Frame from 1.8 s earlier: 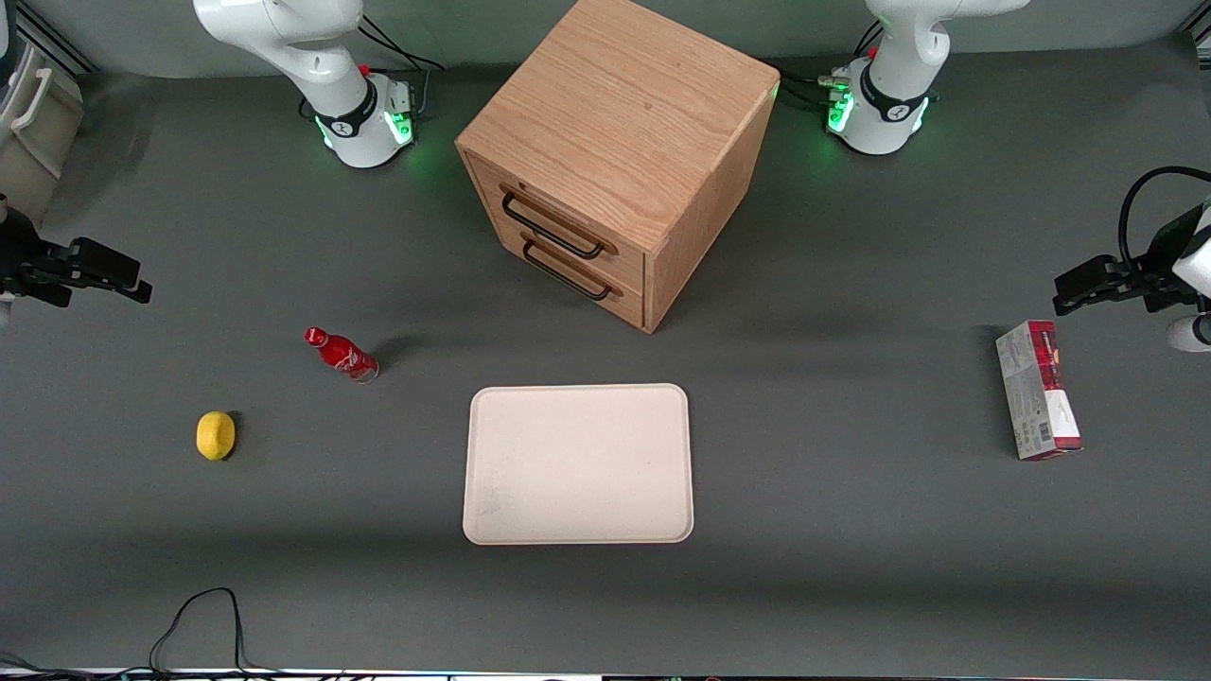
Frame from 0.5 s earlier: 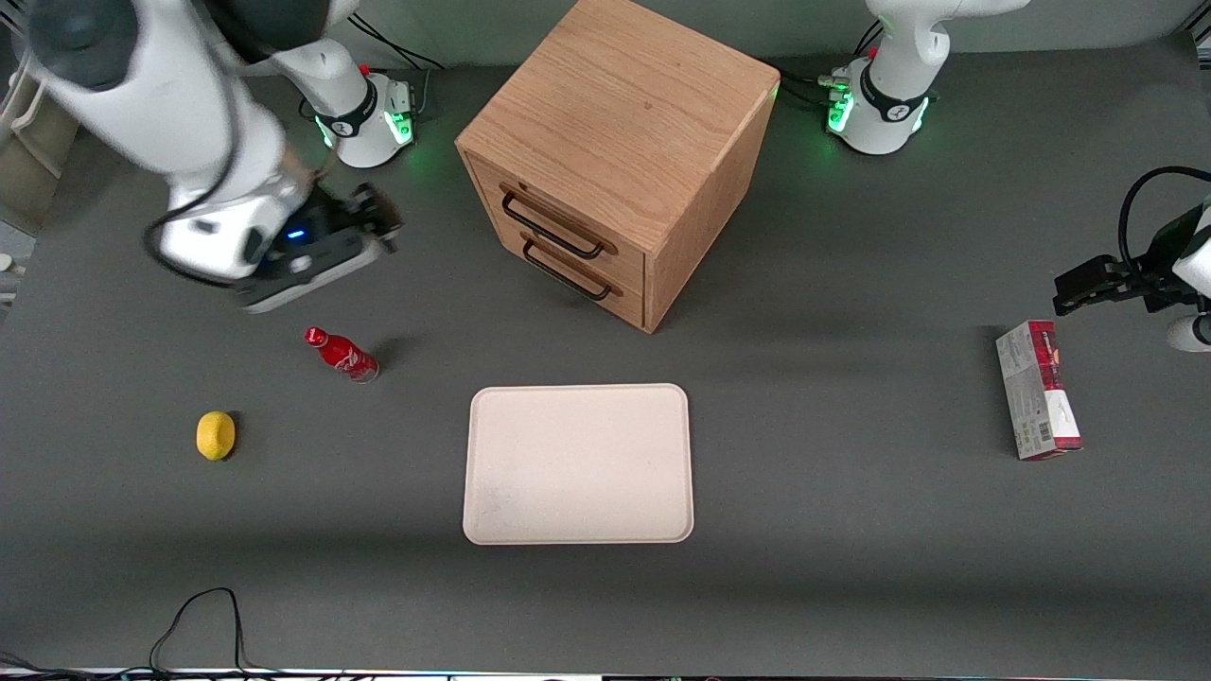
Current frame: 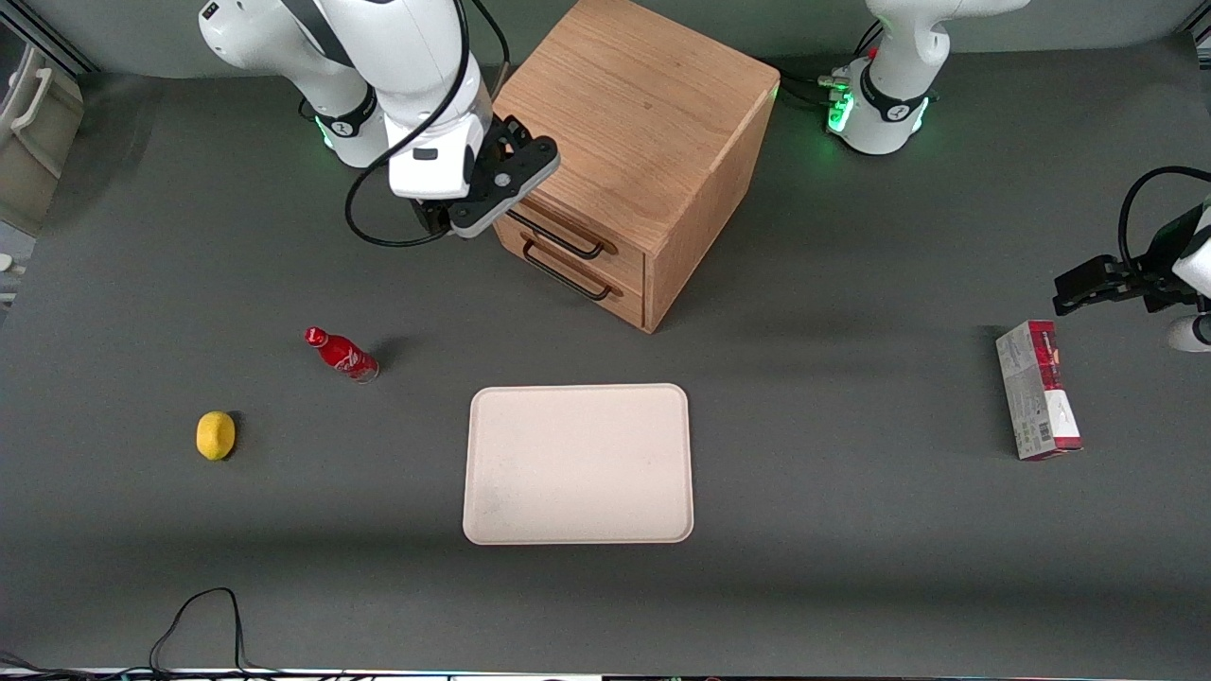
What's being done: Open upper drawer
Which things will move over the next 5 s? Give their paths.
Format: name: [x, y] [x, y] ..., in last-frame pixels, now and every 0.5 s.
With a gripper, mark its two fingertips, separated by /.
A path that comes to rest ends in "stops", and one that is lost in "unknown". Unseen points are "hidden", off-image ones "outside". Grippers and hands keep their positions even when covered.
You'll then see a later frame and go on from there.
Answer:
upper wooden drawer: [607, 159] [607, 159] [607, 159] [607, 159] [607, 159] [607, 159] [607, 159] [607, 159] [606, 160] [601, 166] [586, 186]
gripper: [464, 233]/[519, 187] [485, 229]/[530, 175] [494, 256]/[535, 203] [509, 266]/[547, 217] [514, 266]/[550, 218] [507, 274]/[545, 227] [508, 275]/[545, 229] [510, 279]/[546, 232] [510, 284]/[546, 238] [507, 295]/[542, 250] [483, 317]/[521, 271]

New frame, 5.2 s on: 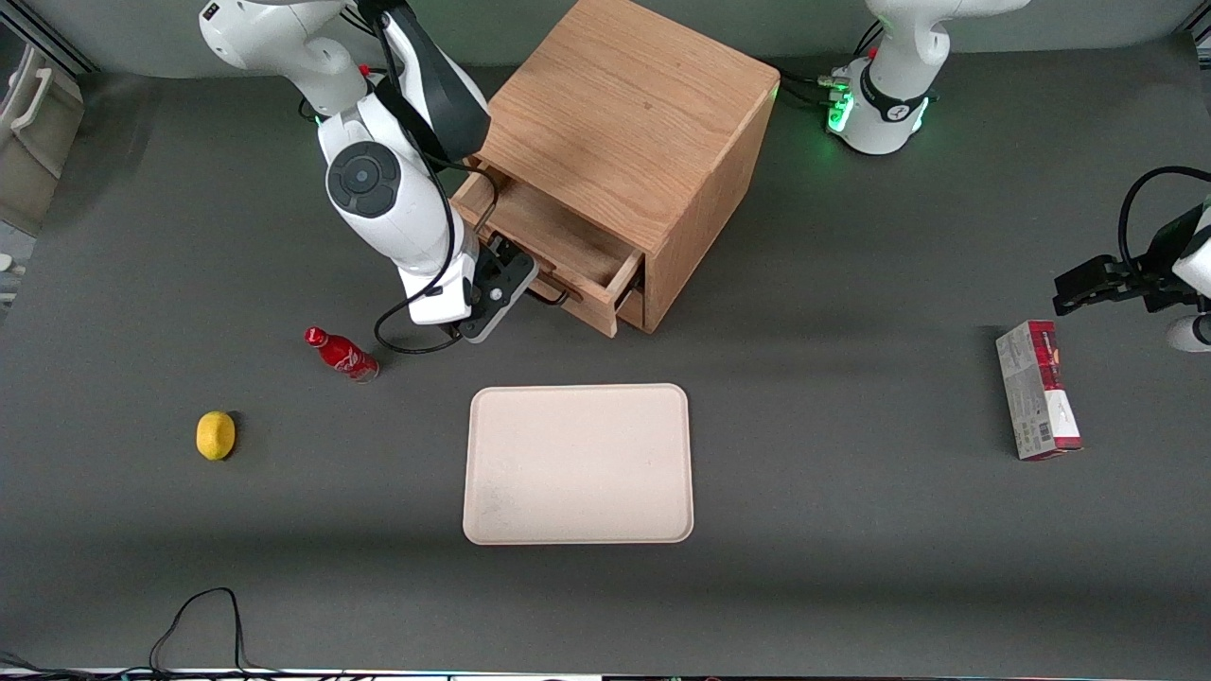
upper wooden drawer: [577, 199] [561, 219] [547, 238] [529, 260] [521, 270] [519, 273] stops
gripper: [477, 326]/[515, 280] [463, 349]/[501, 303] [446, 373]/[484, 326] [420, 396]/[462, 349] [411, 407]/[454, 361] [397, 422]/[442, 376] [389, 416]/[435, 368] [334, 393]/[393, 350] [218, 362]/[288, 340] [142, 353]/[217, 341] [80, 340]/[150, 334]

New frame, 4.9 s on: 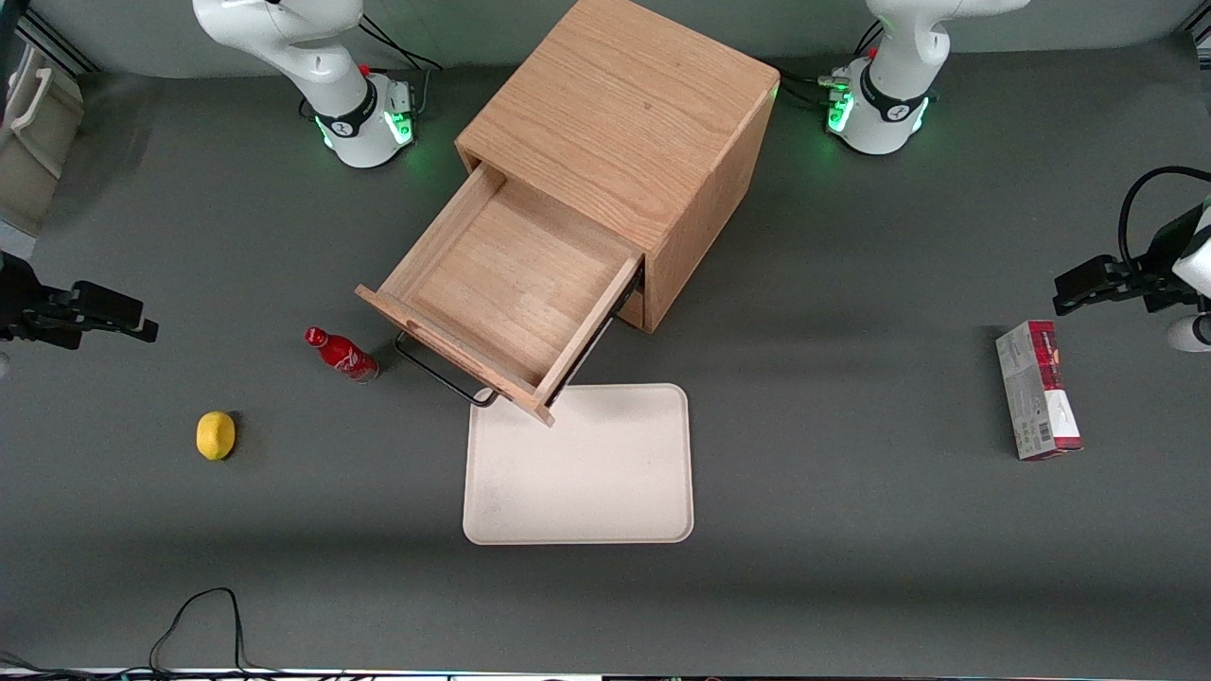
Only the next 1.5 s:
gripper: [85, 342]/[155, 336] [69, 320]/[141, 315] [79, 320]/[153, 315] [82, 320]/[155, 315]

